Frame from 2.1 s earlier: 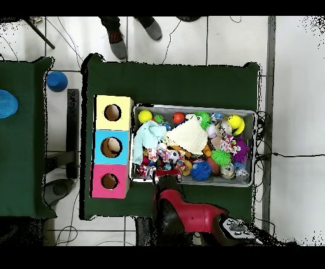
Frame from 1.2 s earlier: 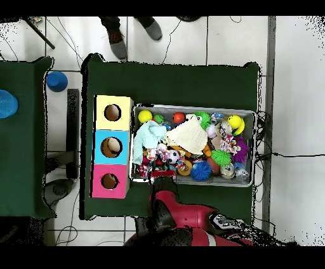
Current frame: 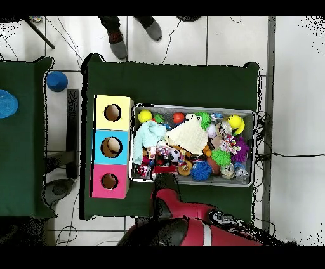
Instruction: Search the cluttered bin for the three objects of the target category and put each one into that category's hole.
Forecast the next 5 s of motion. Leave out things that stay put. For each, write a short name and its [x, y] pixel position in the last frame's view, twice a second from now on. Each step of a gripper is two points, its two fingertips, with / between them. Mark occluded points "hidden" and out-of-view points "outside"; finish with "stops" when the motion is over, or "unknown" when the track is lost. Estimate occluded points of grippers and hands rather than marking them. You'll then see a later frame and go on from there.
gripper: [161, 155]/[170, 155] [161, 152]/[171, 151] [161, 151]/[171, 151] [166, 151]/[166, 151] [166, 151]/[166, 151] [178, 149]/[178, 149] [191, 150]/[191, 150] [185, 149]/[196, 148] [178, 149]/[188, 148] [166, 148]/[176, 146] [162, 149]/[172, 148]

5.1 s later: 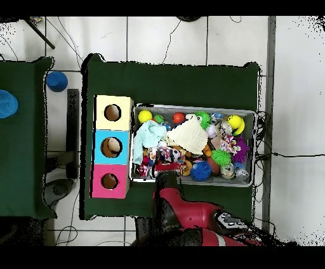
crumpled multicolored paper ball: [159, 154] [158, 155] [157, 155] [156, 155] [159, 154] [173, 154] [194, 153] [198, 150] [198, 148] [197, 160] [195, 181]
gripper: [162, 151]/[172, 150] [161, 154]/[170, 153] [160, 152]/[169, 151] [164, 152]/[164, 152] [165, 151]/[165, 151] [181, 154]/[181, 154] [202, 153]/[202, 153] [206, 149]/[206, 149] [206, 147]/[206, 147] [204, 161]/[204, 161] [204, 184]/[204, 184]

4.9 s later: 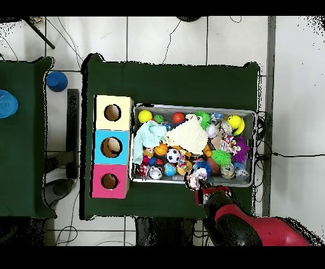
crumpled multicolored paper ball: [196, 179] [191, 190] [187, 192] [183, 192] [179, 192] [181, 189] [184, 178] [186, 171] [185, 170] [182, 154] [182, 154]
gripper: [205, 180]/[205, 180] [200, 191]/[200, 191] [195, 193]/[195, 193] [191, 191]/[191, 191] [188, 193]/[188, 193] [190, 190]/[190, 190] [193, 179]/[193, 179] [194, 170]/[194, 170] [192, 170]/[194, 170] [188, 171]/[199, 169] [186, 171]/[196, 168]

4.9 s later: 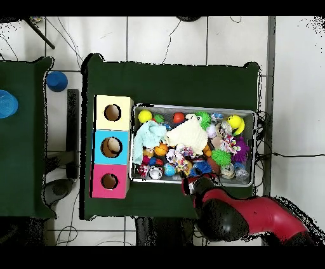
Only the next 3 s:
gripper: [186, 171]/[197, 168] [171, 169]/[182, 165] [156, 165]/[166, 162] [157, 164]/[167, 162] [160, 169]/[170, 168] [154, 172]/[164, 171] [153, 175]/[163, 174]

